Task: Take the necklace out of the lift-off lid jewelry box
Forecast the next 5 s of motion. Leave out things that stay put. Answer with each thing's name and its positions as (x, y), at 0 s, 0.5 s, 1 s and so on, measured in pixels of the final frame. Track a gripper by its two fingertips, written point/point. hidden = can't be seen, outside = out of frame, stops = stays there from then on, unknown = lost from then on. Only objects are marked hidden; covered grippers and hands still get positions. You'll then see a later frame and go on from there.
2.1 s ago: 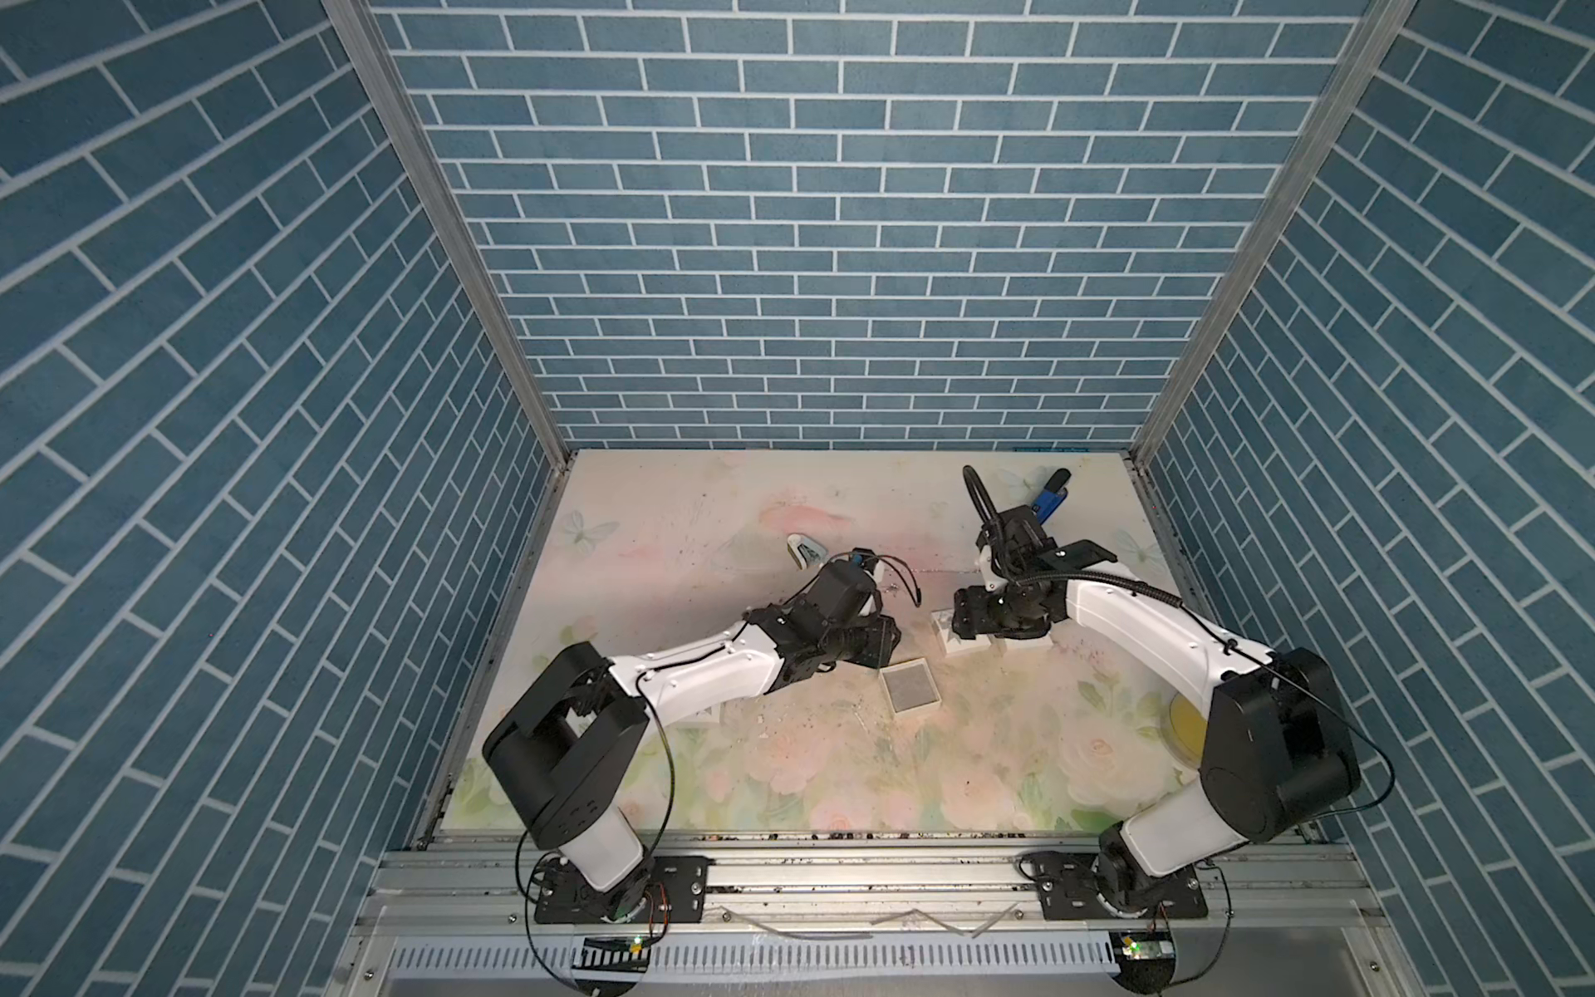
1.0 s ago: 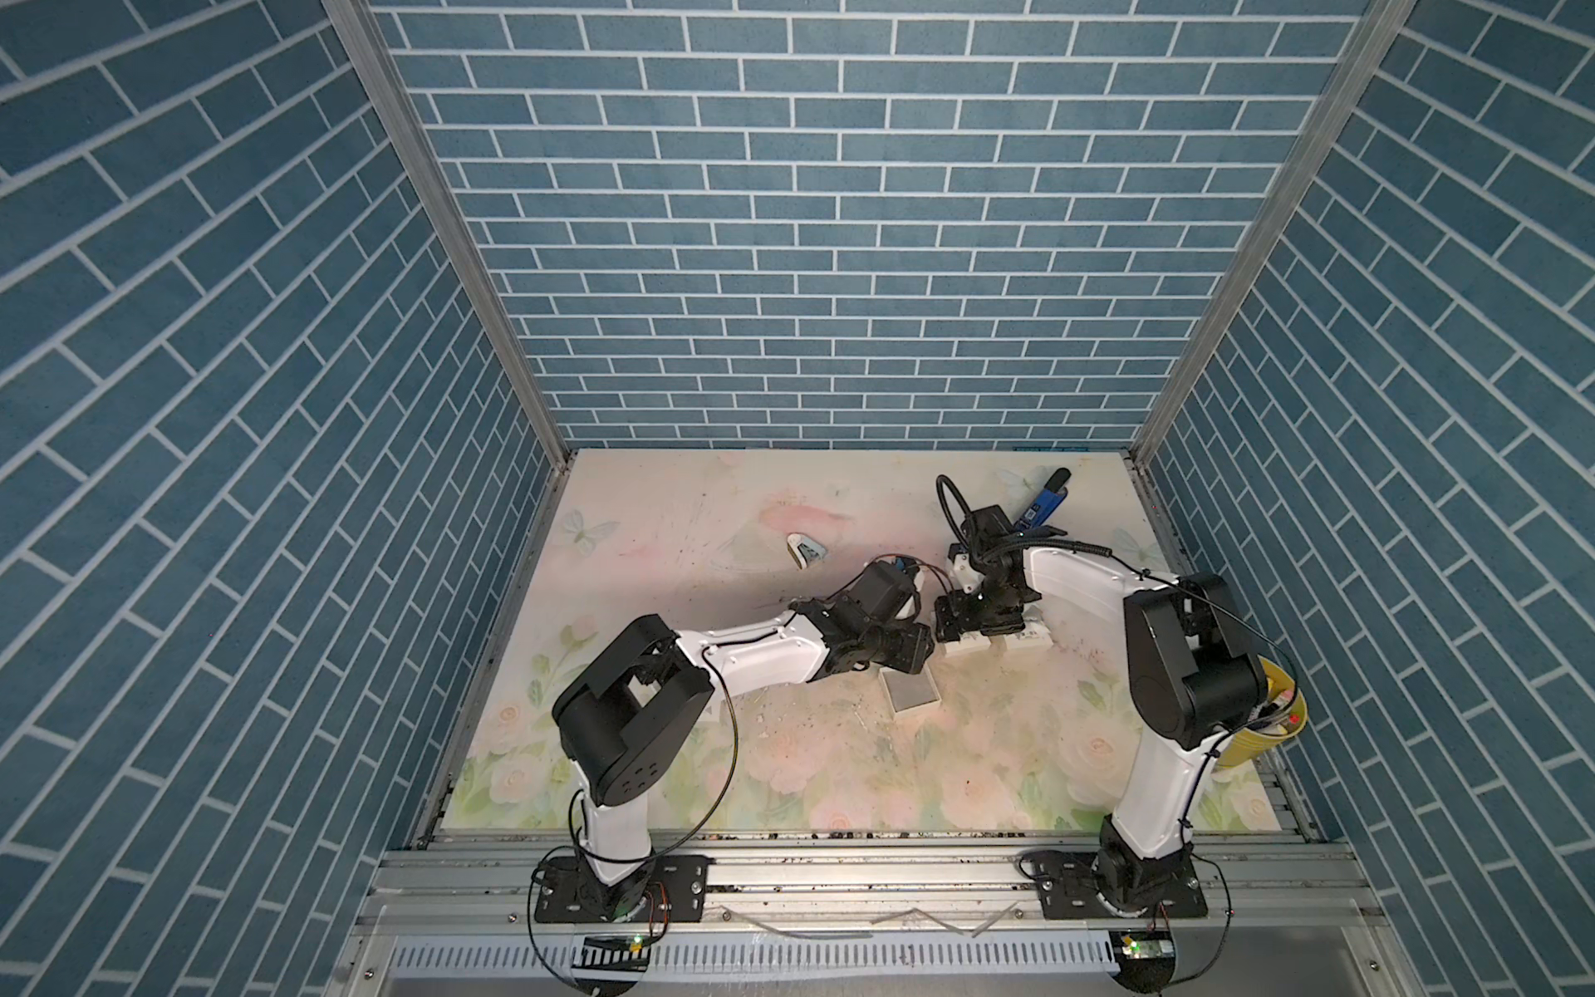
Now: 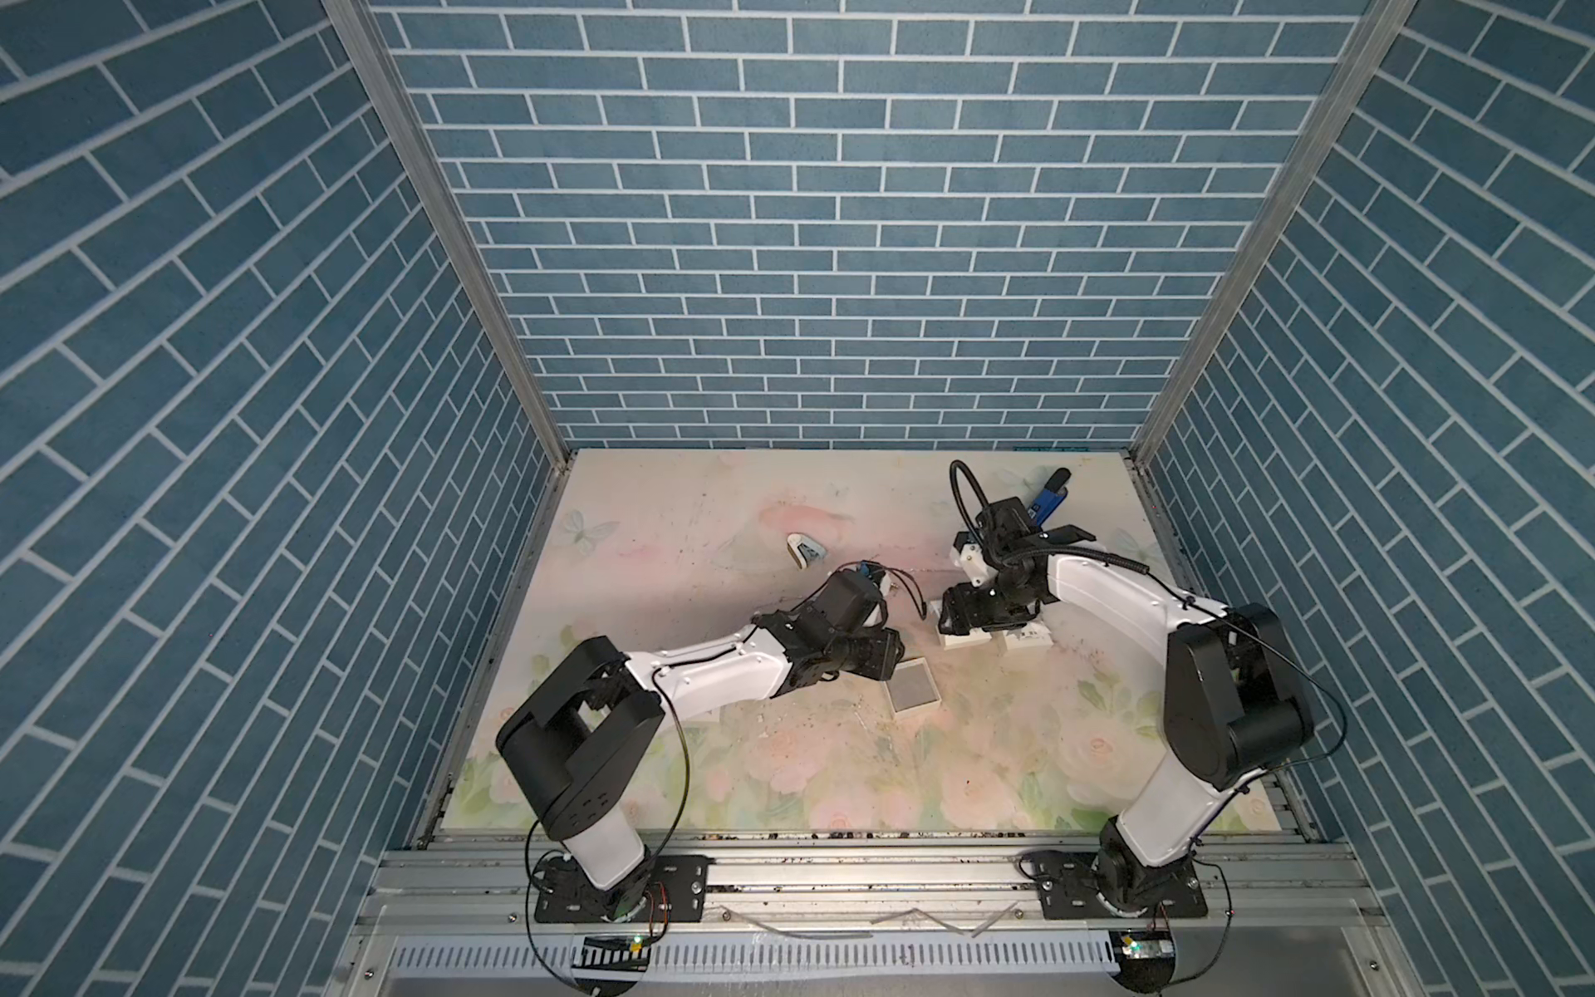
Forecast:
white box lid with bow: (962, 626) (935, 665) stops
robot's left gripper: (874, 643)/(902, 651) (843, 682)/(867, 684) (858, 683)/(876, 683) (865, 689)/(881, 687) (870, 689)/(886, 688) (872, 692)/(887, 690) (870, 689)/(889, 687) (872, 689)/(889, 686) (870, 691)/(888, 688) (869, 687)/(881, 685) (884, 686)/(891, 685)
robot's right gripper: (941, 630)/(977, 625) (918, 670)/(954, 664) (912, 673)/(947, 671) (906, 677)/(941, 676) (906, 685)/(940, 685) (905, 686)/(939, 686) (915, 674)/(950, 673) stops

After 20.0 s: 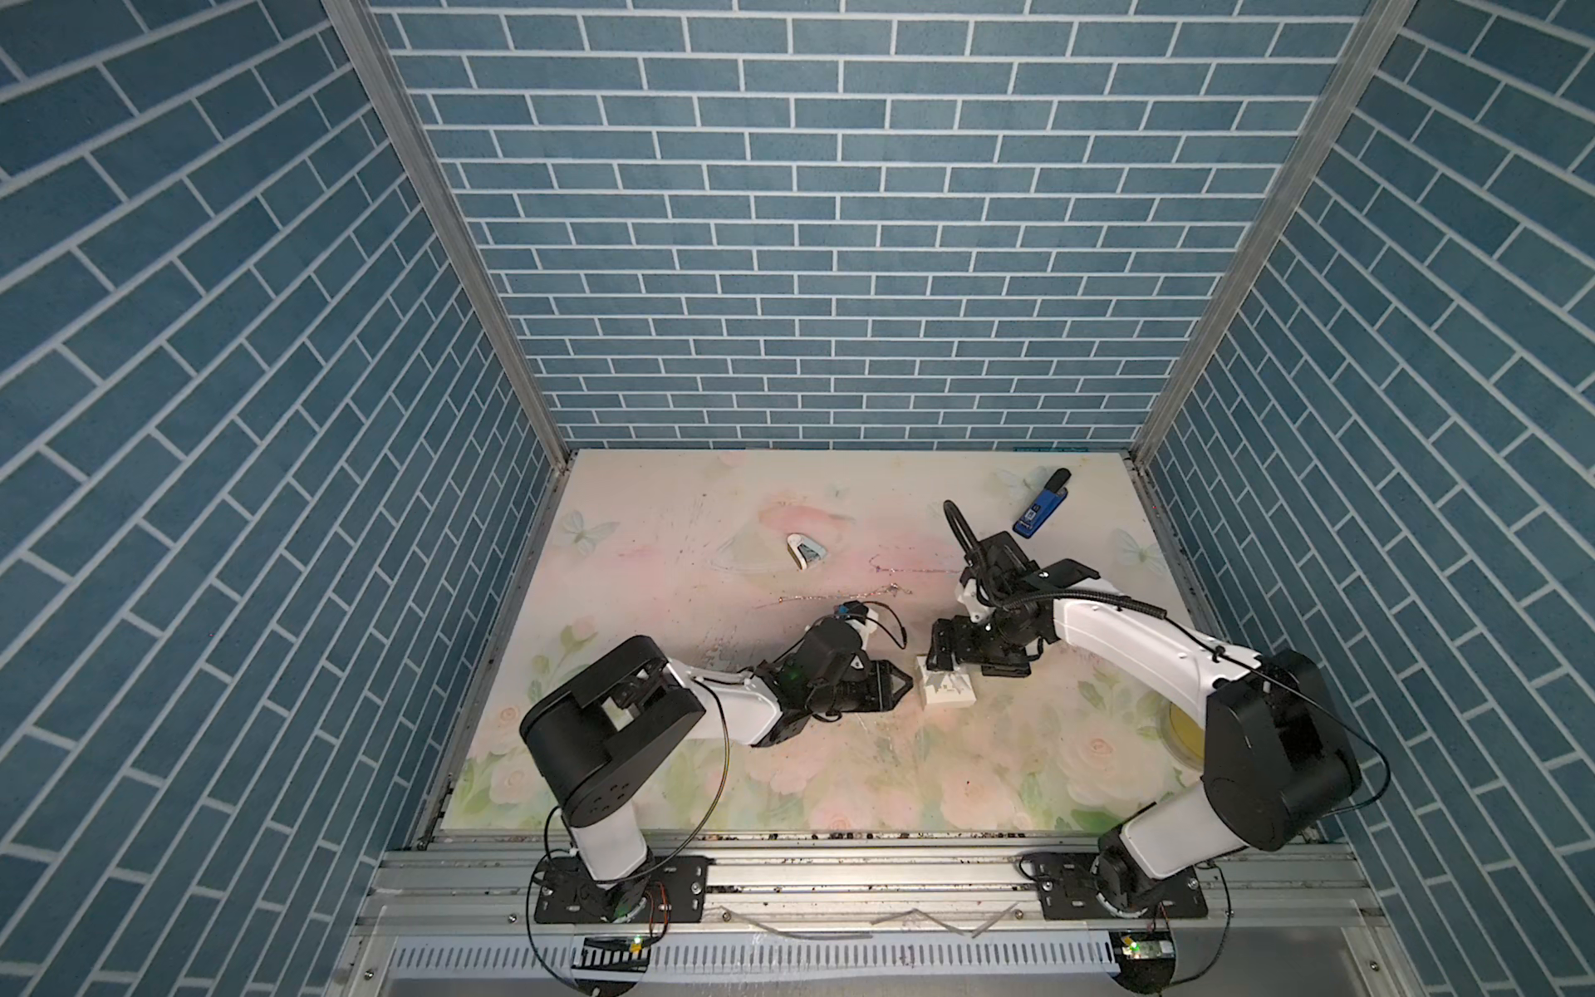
white jewelry box with bow: hidden hidden hidden hidden hidden (718, 704) (770, 718) (793, 723) (793, 723) (815, 723) (837, 723)
robot's left gripper: (893, 683)/(911, 682) (914, 677)/(929, 676) (944, 664)/(956, 663) (859, 605)/(898, 610) (614, 682)/(670, 654) (679, 700)/(703, 682) (743, 707)/(766, 692) (767, 698)/(797, 685) (751, 711)/(775, 702) (806, 715)/(825, 706) (822, 699)/(851, 690)
robot's right gripper: (930, 665)/(982, 671) (949, 678)/(978, 684) (969, 678)/(996, 686) (972, 651)/(1012, 658) (871, 651)/(909, 648) (790, 665)/(823, 664) (795, 678)/(826, 678) (847, 670)/(881, 672) (807, 714)/(838, 717) (830, 688)/(858, 694) (876, 672)/(908, 679)

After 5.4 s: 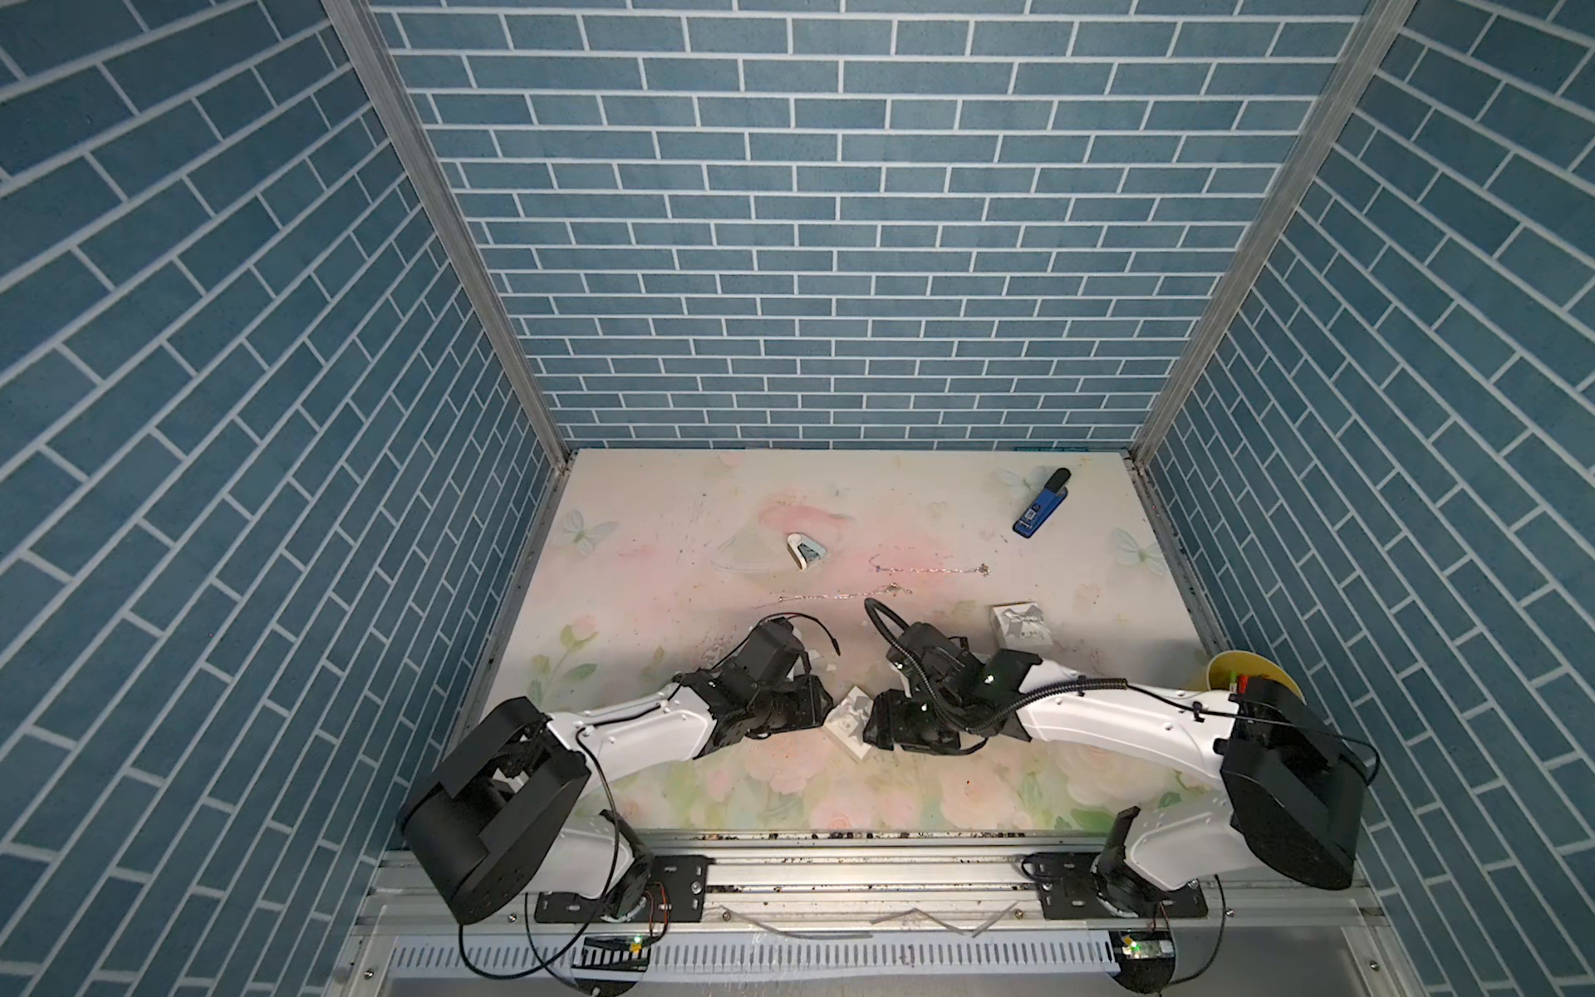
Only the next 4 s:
white jewelry box with bow: (855, 723) (864, 724) (870, 720) (870, 720) (872, 720) (874, 719) (887, 713) (908, 705) (929, 696)
robot's left gripper: (808, 708)/(832, 704) (823, 721)/(840, 717) (795, 711)/(829, 707) (736, 697)/(797, 698) (733, 701)/(795, 702) (728, 704)/(789, 706) (755, 695)/(811, 706) (832, 662)/(869, 719) (887, 670)/(911, 729)
robot's right gripper: (866, 734)/(900, 739) (858, 701)/(891, 706) (875, 700)/(921, 696) (848, 716)/(909, 697) (842, 722)/(901, 703) (847, 721)/(894, 707) (866, 703)/(912, 693) (899, 686)/(942, 683) (913, 679)/(955, 680)

